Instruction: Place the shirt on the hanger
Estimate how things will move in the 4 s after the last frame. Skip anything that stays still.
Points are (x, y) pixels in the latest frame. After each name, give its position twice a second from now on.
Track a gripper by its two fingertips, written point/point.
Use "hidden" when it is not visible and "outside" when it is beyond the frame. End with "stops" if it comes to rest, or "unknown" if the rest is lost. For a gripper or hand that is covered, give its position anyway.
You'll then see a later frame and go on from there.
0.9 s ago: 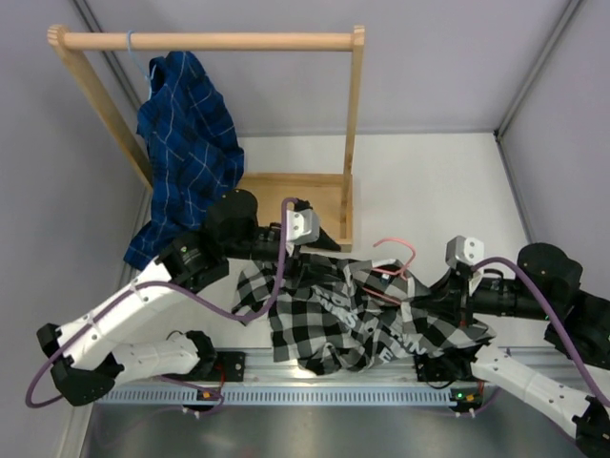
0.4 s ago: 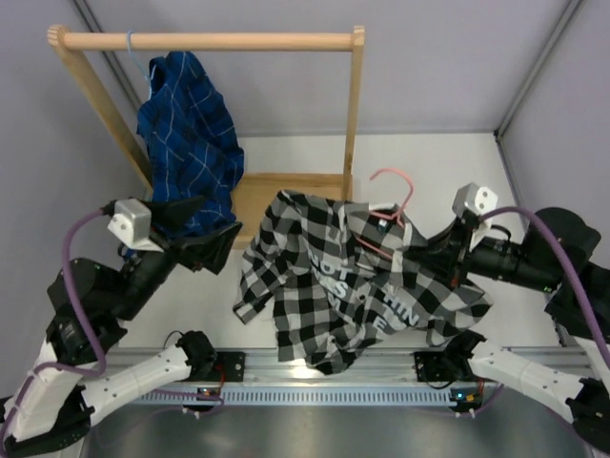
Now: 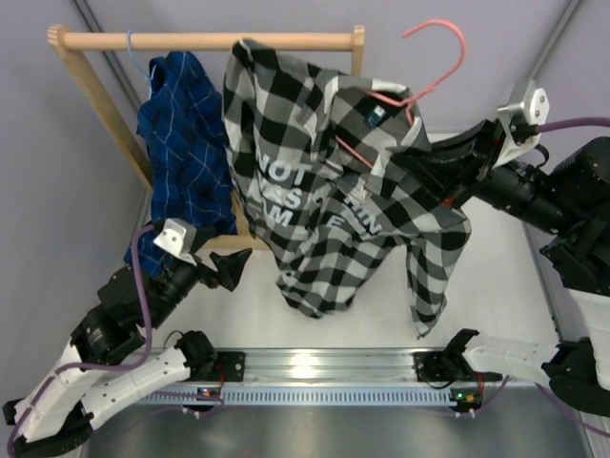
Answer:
black and white checkered shirt: (338, 177) (321, 217) (302, 230) (291, 206) (289, 197) (293, 198) stops
pink hanger: (393, 120) (335, 166) (293, 163) (290, 116) (292, 100) (296, 105) stops
robot's left gripper: (215, 228)/(250, 247) (199, 232)/(234, 250) (182, 226)/(222, 229) (207, 225)/(242, 233) (228, 234)/(257, 251) (199, 229)/(234, 233) (191, 235)/(226, 234) (198, 238)/(233, 239) (196, 238)/(231, 239)
robot's right gripper: (393, 154)/(393, 152) (340, 178)/(341, 177) (297, 191)/(298, 190) (281, 127)/(283, 126) (287, 123)/(289, 123) (276, 158)/(319, 148) (396, 227)/(438, 222) (425, 238)/(468, 238) (432, 235)/(477, 236)

